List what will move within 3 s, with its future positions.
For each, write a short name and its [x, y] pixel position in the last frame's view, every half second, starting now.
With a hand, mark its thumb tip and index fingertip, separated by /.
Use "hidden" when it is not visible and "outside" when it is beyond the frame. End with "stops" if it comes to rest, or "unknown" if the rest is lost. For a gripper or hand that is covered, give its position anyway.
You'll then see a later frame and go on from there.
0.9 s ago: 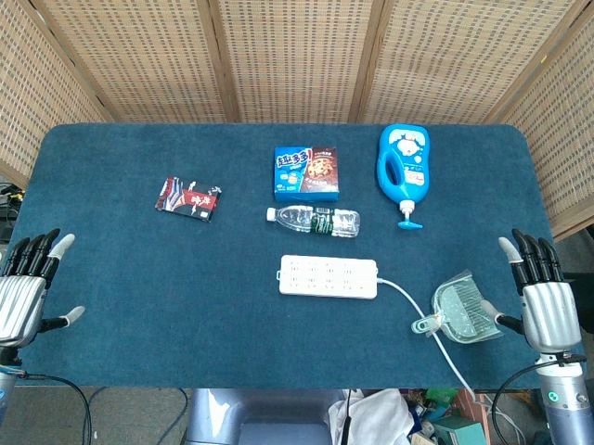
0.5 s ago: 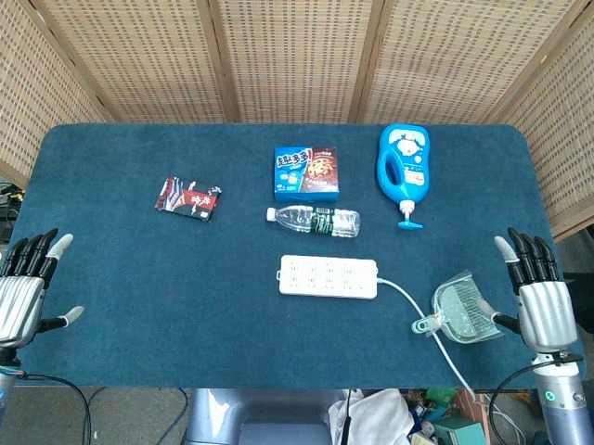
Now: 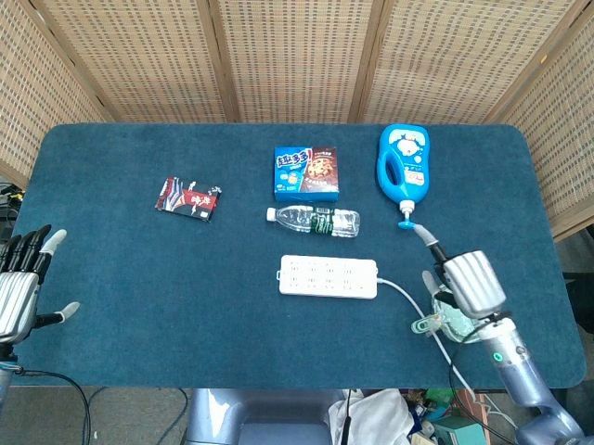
right robot hand: [425, 273]/[416, 226] [379, 281]/[354, 248] [378, 283]/[359, 263] [378, 286]/[362, 273] [377, 288]/[363, 277] stops

